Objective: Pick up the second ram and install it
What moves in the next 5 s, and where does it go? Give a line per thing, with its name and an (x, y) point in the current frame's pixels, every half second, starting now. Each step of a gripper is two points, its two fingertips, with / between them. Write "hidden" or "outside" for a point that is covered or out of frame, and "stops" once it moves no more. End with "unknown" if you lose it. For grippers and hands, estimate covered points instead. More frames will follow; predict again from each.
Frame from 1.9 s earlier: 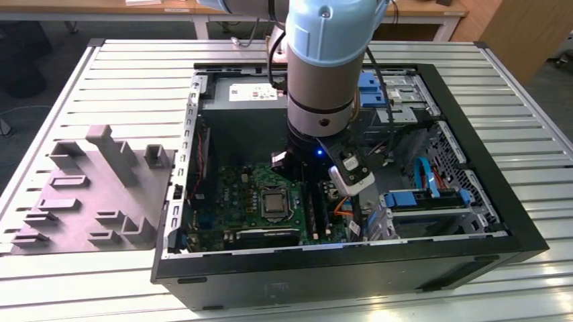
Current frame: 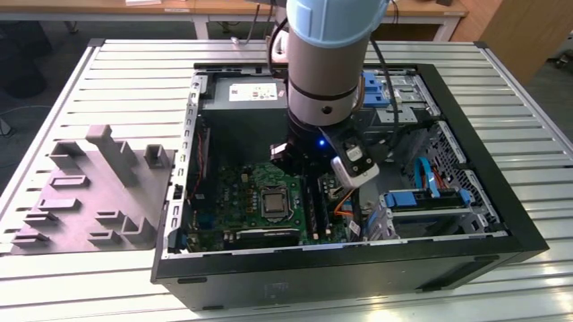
gripper: (315, 187)/(310, 187) (316, 182)/(311, 183) (316, 182)/(311, 182) (316, 182)/(311, 182) (314, 182)/(313, 182) (314, 182)/(313, 182) (314, 182)/(313, 182) (313, 180)/(313, 180) (312, 176)/(312, 176) stops

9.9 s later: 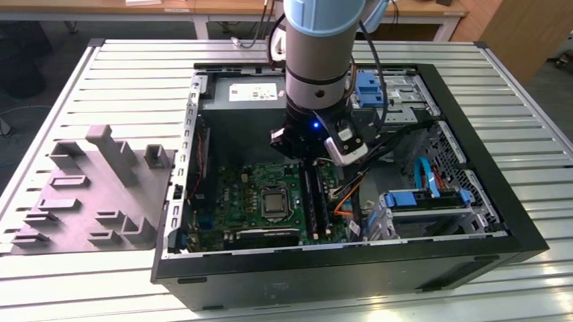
gripper: (309, 171)/(309, 171) (309, 171)/(309, 171) (309, 172)/(309, 172) (309, 172)/(309, 172) (309, 172)/(309, 172) (309, 171)/(309, 171) (310, 168)/(309, 168) (310, 164)/(310, 164) stops

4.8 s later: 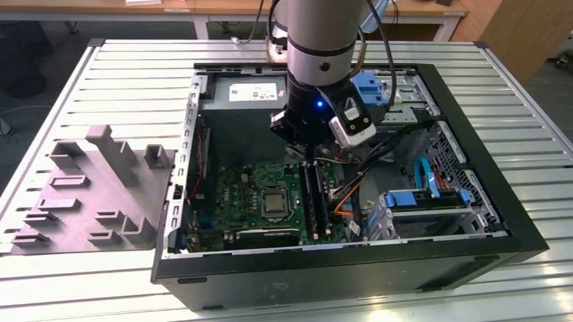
gripper: (311, 159)/(311, 159) (312, 163)/(311, 163) (313, 168)/(312, 168) (313, 173)/(313, 173) (314, 179)/(314, 179) (316, 186)/(315, 186) (317, 193)/(317, 193) (318, 201)/(318, 201) (319, 206)/(318, 206) (319, 209)/(318, 209) (319, 212)/(318, 212)

